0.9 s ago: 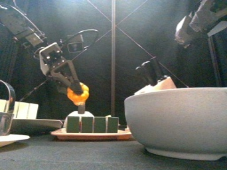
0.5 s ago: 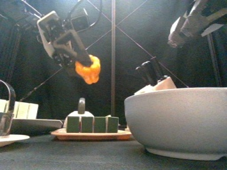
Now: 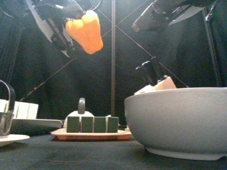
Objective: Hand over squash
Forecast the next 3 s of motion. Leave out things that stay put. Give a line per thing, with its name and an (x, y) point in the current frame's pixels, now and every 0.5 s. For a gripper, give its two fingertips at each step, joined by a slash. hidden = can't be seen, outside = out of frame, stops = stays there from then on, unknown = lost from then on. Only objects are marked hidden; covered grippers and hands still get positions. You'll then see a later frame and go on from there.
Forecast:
orange pepper-shaped squash: (86, 31) (92, 24) (93, 18) (99, 20) (105, 13) (104, 13) (102, 12)
left gripper: (82, 15)/(79, 35) (87, 6)/(85, 28) (87, 0)/(87, 23) (93, 1)/(92, 24) (97, 0)/(98, 20) (96, 0)/(97, 19) (92, 0)/(95, 19)
right gripper: (132, 26)/(137, 31) (120, 29)/(124, 34) (117, 26)/(121, 31) (114, 24)/(119, 30) (110, 16)/(116, 28) (108, 7)/(114, 27) (107, 2)/(112, 26)

